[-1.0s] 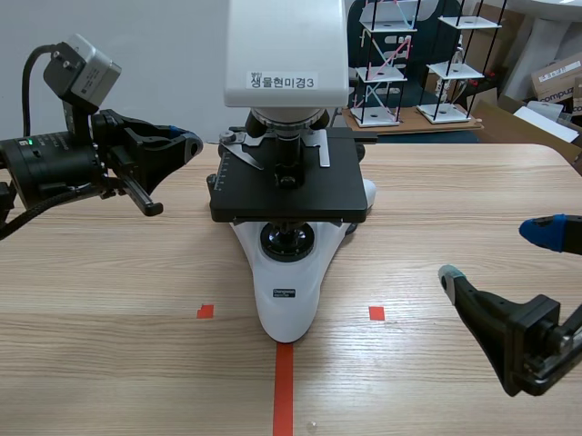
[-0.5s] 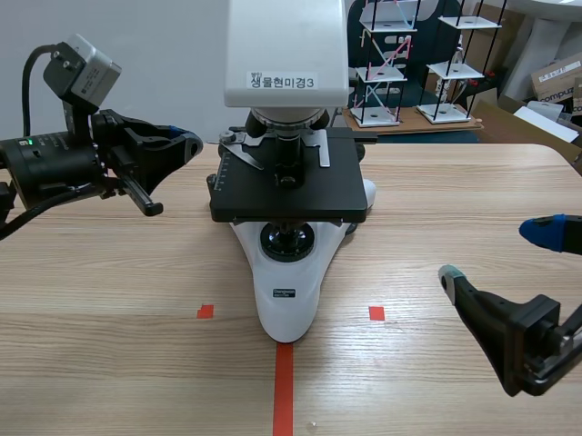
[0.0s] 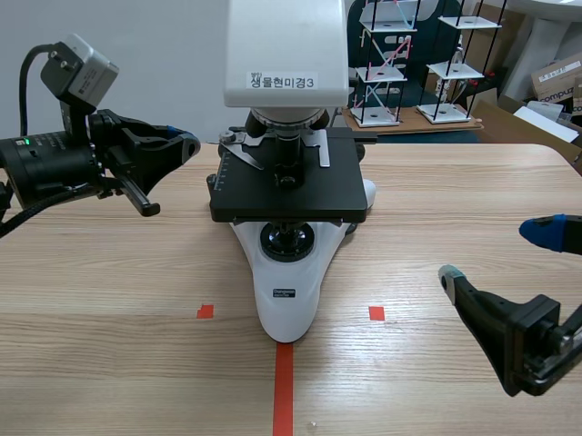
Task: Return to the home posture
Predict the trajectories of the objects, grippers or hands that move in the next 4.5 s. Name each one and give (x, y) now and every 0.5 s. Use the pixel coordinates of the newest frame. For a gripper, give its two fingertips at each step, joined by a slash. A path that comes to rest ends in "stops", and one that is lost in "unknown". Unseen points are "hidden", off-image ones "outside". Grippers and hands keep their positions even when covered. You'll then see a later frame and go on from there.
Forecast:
left gripper: (192, 138)/(197, 144) (128, 188)/(156, 218) (66, 204)/(113, 261) (42, 208)/(102, 282) (42, 220)/(112, 303) (42, 229)/(120, 320) stops

